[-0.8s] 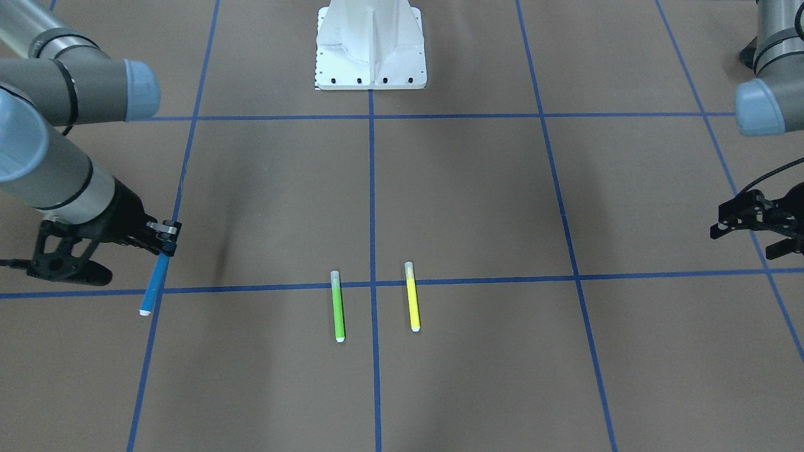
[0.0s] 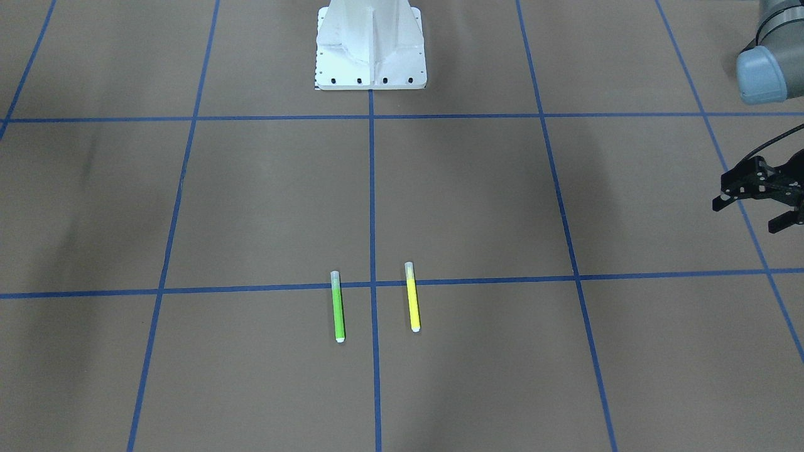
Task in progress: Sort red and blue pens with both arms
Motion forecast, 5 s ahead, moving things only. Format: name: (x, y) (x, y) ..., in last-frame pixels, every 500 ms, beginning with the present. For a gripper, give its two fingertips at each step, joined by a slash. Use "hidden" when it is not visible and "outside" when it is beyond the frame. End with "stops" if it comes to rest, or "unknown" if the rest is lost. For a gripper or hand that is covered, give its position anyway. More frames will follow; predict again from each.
robot's left gripper: (767, 229)/(715, 208) (768, 228)/(716, 206) (768, 226)/(717, 204) (767, 218)/(716, 196) (766, 216)/(715, 194) (766, 215)/(714, 192) (765, 212)/(713, 188) (765, 208)/(712, 184) (765, 205)/(711, 180) (765, 201)/(711, 176) (765, 195)/(710, 169)

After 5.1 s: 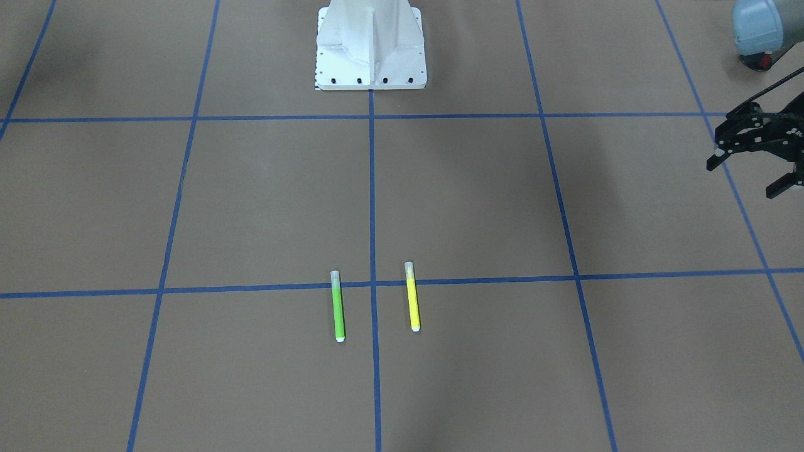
robot's left gripper: (765, 193)/(710, 166) (765, 189)/(710, 163) (765, 188)/(711, 162) (765, 188)/(710, 161) (764, 188)/(710, 162) (773, 184)/(720, 161) (798, 189)/(744, 171) outside/(753, 177) outside/(775, 185) outside/(797, 184) outside

